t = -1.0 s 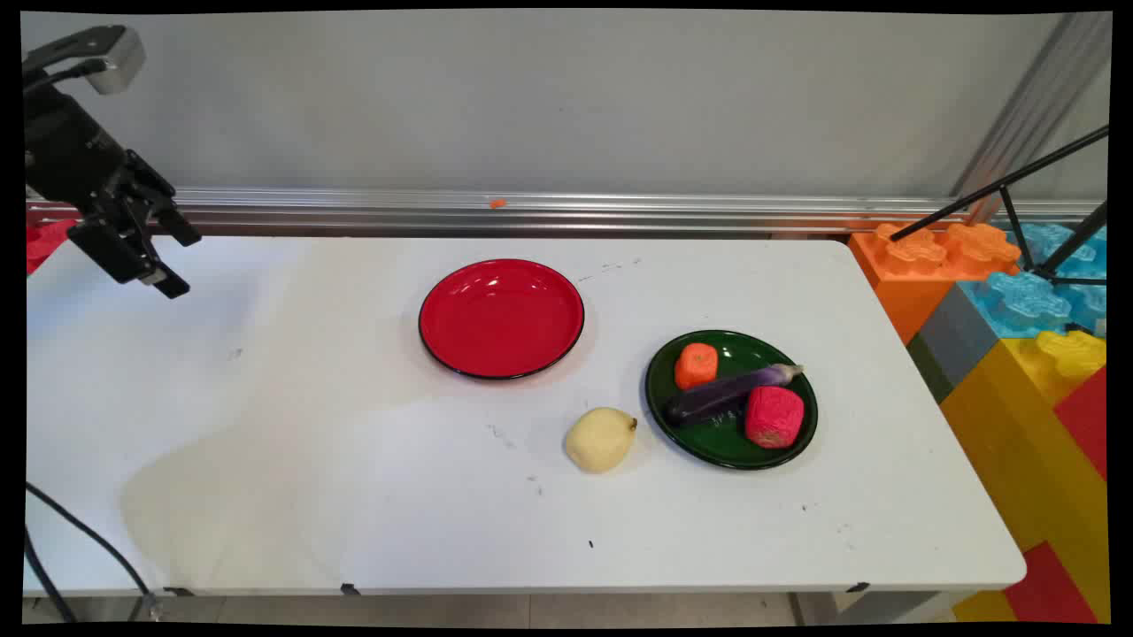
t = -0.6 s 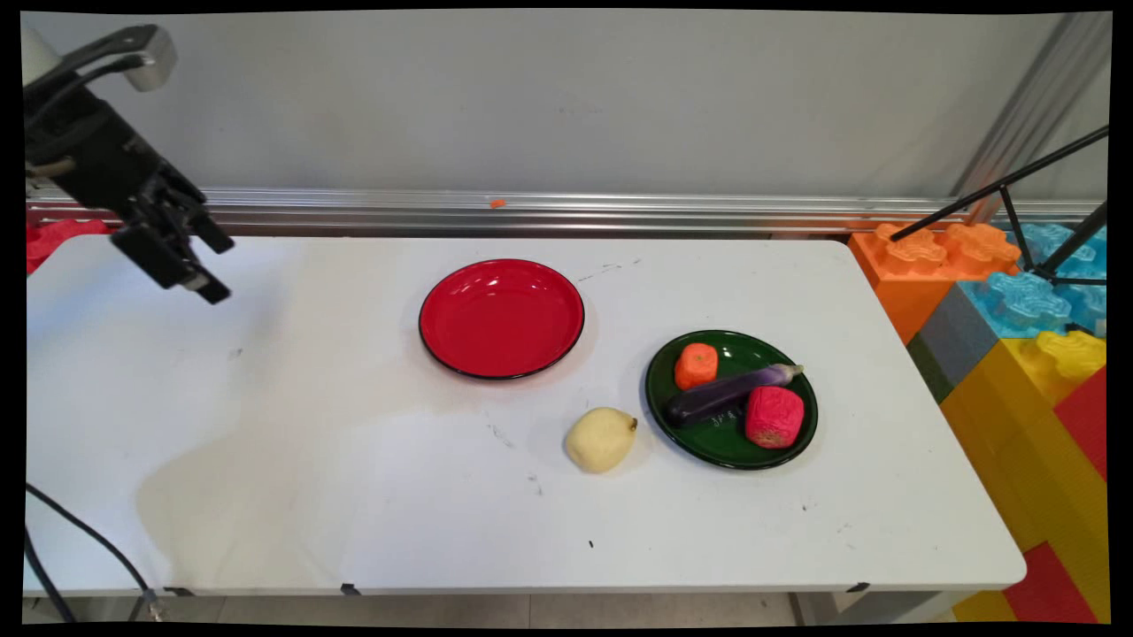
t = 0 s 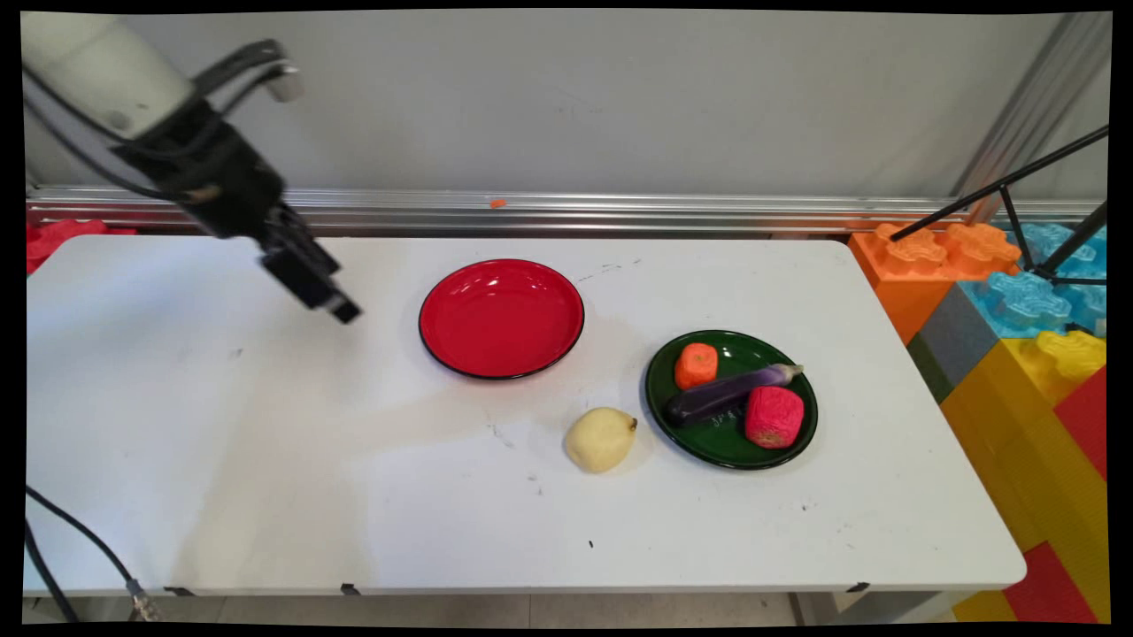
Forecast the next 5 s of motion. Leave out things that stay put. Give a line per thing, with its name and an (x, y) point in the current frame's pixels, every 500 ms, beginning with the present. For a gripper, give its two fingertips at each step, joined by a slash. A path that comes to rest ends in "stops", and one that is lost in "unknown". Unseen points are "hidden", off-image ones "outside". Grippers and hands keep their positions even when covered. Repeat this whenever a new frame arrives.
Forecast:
purple eggplant: (729, 389) (729, 389) (729, 389) (729, 389) (729, 389) (729, 389) (729, 389) (729, 389) (730, 386) (731, 382) (735, 341)
robot gripper: (354, 318)/(336, 269) (492, 330)/(473, 294) (591, 351)/(579, 323) (653, 378)/(641, 351) (687, 403)/(673, 375) (702, 427)/(684, 395) (704, 430)/(686, 397) (704, 431)/(687, 398) (696, 420)/(682, 393) (687, 409)/(678, 388) (688, 369)/(680, 347)

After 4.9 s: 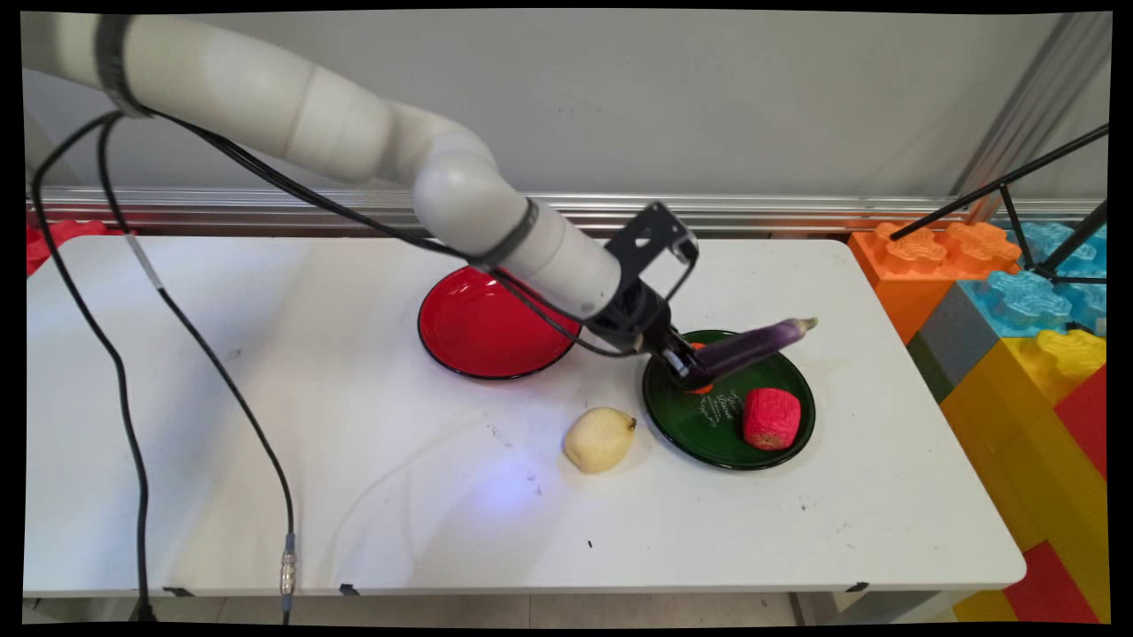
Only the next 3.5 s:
purple eggplant: (738, 352) (720, 312) (639, 317) (530, 349) (434, 379) (429, 394) (436, 417) (439, 435)
robot gripper: (694, 380)/(683, 359) (667, 341)/(665, 316) (565, 334)/(574, 308) (456, 352)/(475, 329) (360, 370)/(389, 349) (358, 387)/(384, 367) (368, 408)/(395, 386) (372, 418)/(405, 391)

